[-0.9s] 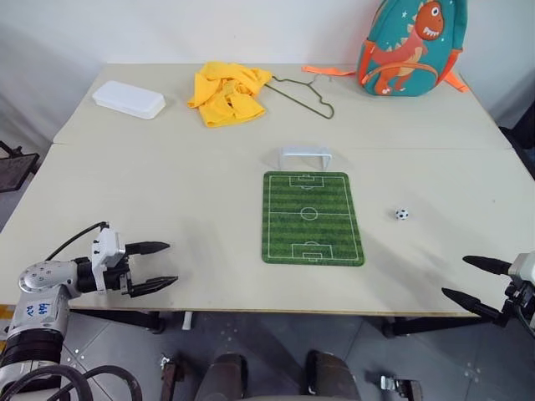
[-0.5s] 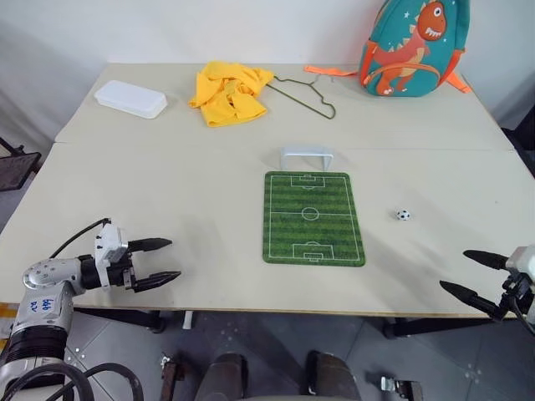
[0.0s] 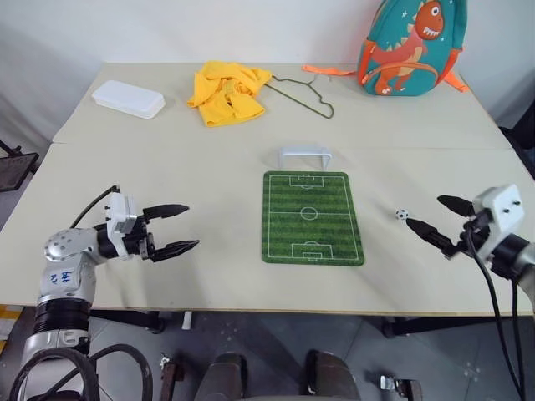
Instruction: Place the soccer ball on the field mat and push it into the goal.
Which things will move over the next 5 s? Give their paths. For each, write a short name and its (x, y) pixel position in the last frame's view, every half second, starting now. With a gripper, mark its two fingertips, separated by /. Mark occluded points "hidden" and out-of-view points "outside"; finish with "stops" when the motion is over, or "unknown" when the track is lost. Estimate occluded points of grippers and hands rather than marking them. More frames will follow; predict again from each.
small soccer ball: (402, 215) (398, 213) (384, 207) (367, 201) (330, 224) (312, 242) (302, 251) (307, 243) (306, 243) (296, 204) (283, 155)
green soccer field mat: (311, 218) (307, 217) (306, 217) (305, 217) (305, 216) (304, 216) (303, 216) (303, 214) (302, 212) (299, 194) (296, 172)
small white goal: (305, 157) (300, 156) (298, 156) (297, 156) (297, 156) (296, 156) (296, 156) (295, 154) (293, 154) (288, 139) (283, 121)
left gripper: (189, 208)/(199, 241) (190, 210)/(199, 248) (187, 223)/(194, 262) (182, 239)/(187, 278) (180, 248)/(185, 288) (178, 253)/(182, 293) (176, 254)/(181, 294) (178, 250)/(183, 289) (178, 245)/(183, 284) stops
right gripper: (437, 198)/(406, 220) (413, 203)/(387, 221) (389, 200)/(371, 215) (366, 196)/(356, 208) (326, 218)/(321, 229) (307, 236)/(305, 248) (295, 245)/(295, 266) (300, 229)/(299, 260) (308, 254)/(308, 263) (306, 241)/(306, 245) (302, 217)/(302, 220)

